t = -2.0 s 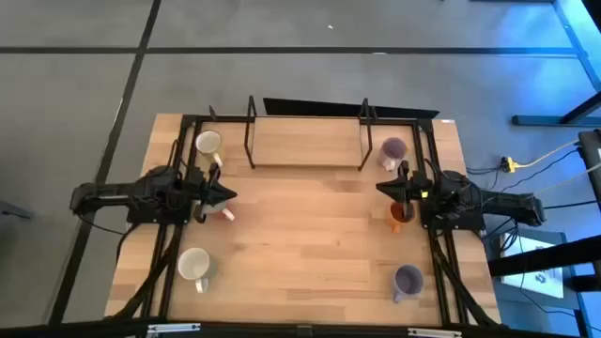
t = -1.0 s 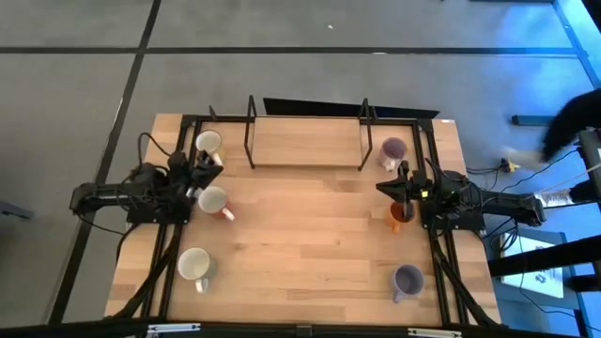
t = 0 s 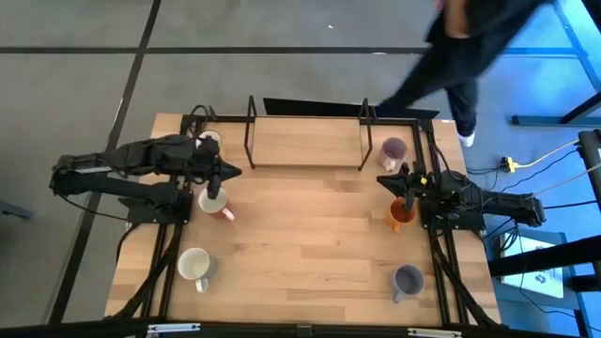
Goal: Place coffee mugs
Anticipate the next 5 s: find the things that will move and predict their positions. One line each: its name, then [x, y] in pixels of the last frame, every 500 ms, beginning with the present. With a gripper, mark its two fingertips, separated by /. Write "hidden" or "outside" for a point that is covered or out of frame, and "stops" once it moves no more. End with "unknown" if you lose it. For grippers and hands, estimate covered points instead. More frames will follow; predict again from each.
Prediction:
red mug with white handle: [216, 203] [216, 203] [216, 203] [216, 203] [217, 204] [228, 195] [252, 170] [274, 130] [268, 120] stops
robot's left gripper: [243, 173]/[243, 173] [229, 178]/[233, 181] [210, 174]/[215, 180] [201, 185]/[206, 191] [203, 192]/[209, 197] [212, 195]/[213, 196] [241, 163]/[241, 164] [265, 111]/[265, 112] [264, 96]/[264, 97] [265, 107]/[265, 108] [267, 110]/[268, 111]

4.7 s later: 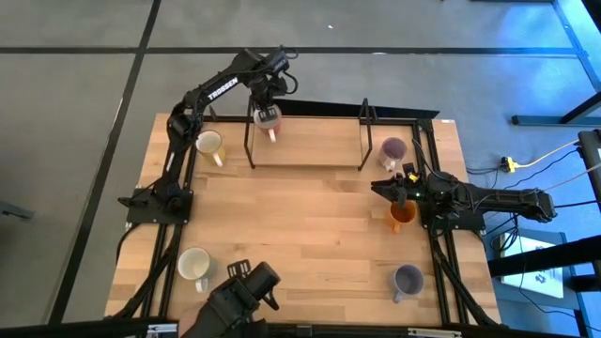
robot's left gripper: [266, 108]/[267, 108] [267, 112]/[267, 114] [268, 105]/[269, 111] [272, 98]/[273, 104] [250, 88]/[252, 95] [214, 102]/[218, 106] [203, 122]/[209, 127] [203, 128]/[209, 133] [207, 132]/[213, 137] [208, 131]/[214, 137] [211, 140]/[217, 145]

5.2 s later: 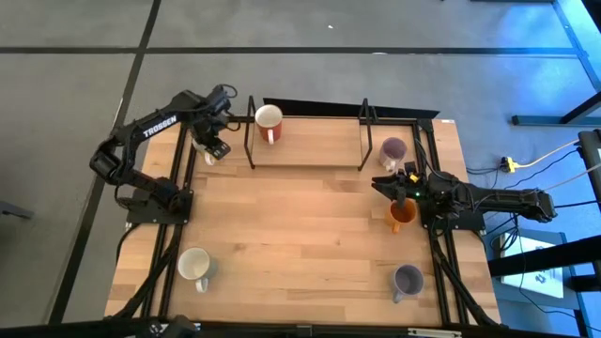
yellow mug with white handle: [208, 146] [208, 146] [208, 143] [237, 117] [266, 92] [293, 102] [296, 117] [293, 123] stops
robot's left gripper: [209, 146]/[215, 152] [213, 153]/[216, 156] [215, 148]/[215, 149] [225, 106]/[225, 107] [265, 94]/[265, 95] [300, 103]/[300, 104] [300, 126]/[300, 127] [298, 130]/[299, 131] [296, 132]/[297, 134] [294, 128]/[297, 133] [297, 127]/[300, 131]

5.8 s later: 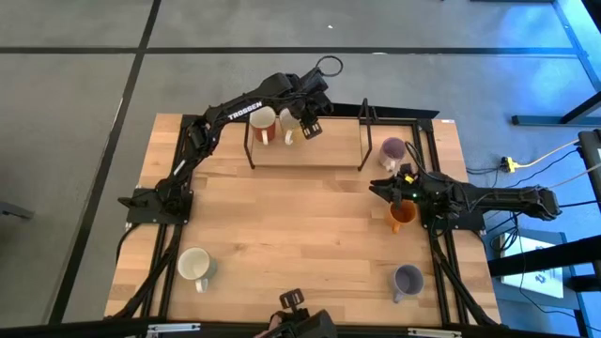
robot's left gripper: [311, 116]/[314, 122] [302, 112]/[304, 117] [316, 113]/[318, 119] [323, 141]/[324, 147] [301, 159]/[301, 166] [259, 172]/[259, 180] [210, 213]/[210, 220] [200, 232]/[200, 241] [201, 234]/[200, 245] [194, 243]/[194, 254] [196, 247]/[195, 256]
robot's right gripper: [369, 187]/[371, 183] [369, 188]/[371, 183] [369, 185]/[371, 181] [370, 188]/[371, 181] [355, 196]/[357, 187] [341, 202]/[344, 193] [336, 208]/[339, 199] stops

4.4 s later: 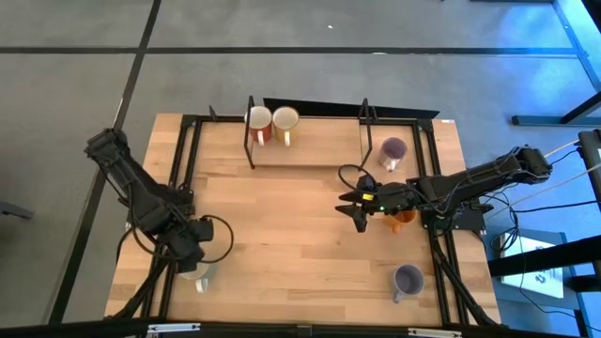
grey-green mug with white handle: [197, 268] [197, 268] [200, 266] [229, 257] [271, 238] [299, 232] [305, 227] stops
robot's left gripper: [195, 240]/[195, 251] [196, 246]/[196, 257] [200, 252]/[200, 253] [230, 238]/[230, 239] [272, 221]/[272, 222] [300, 215]/[300, 216] [306, 211]/[306, 214] [307, 206]/[307, 214] [275, 200]/[275, 208] [256, 189]/[258, 197] [256, 188]/[258, 196]
robot's right gripper: [335, 207]/[339, 198] [335, 207]/[339, 198] [335, 210]/[339, 201] [339, 214]/[341, 203] [347, 212]/[348, 200] [349, 209]/[351, 197] [353, 209]/[354, 197] [349, 209]/[351, 197] [325, 207]/[328, 195] [310, 216]/[314, 205] [311, 217]/[315, 210]

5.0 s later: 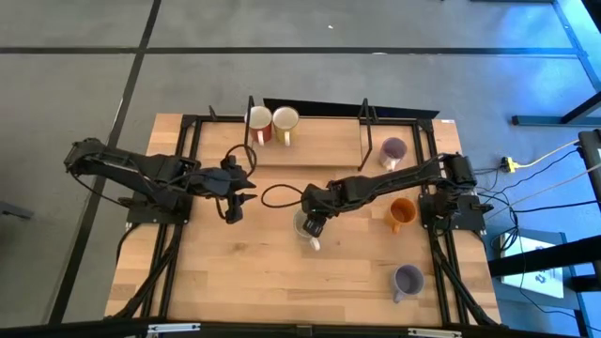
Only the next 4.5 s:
grey-green mug with white handle: [309, 226] [311, 220] [317, 179] [318, 136] [317, 123] [315, 125] stops
robot's right gripper: [311, 217]/[315, 210] [314, 205]/[314, 205] [323, 165]/[323, 164] [326, 117]/[327, 117] [323, 119]/[324, 119] [321, 120]/[323, 119] [317, 117]/[323, 115] [327, 107]/[332, 104] [377, 116]/[385, 112] [388, 168]/[402, 161]

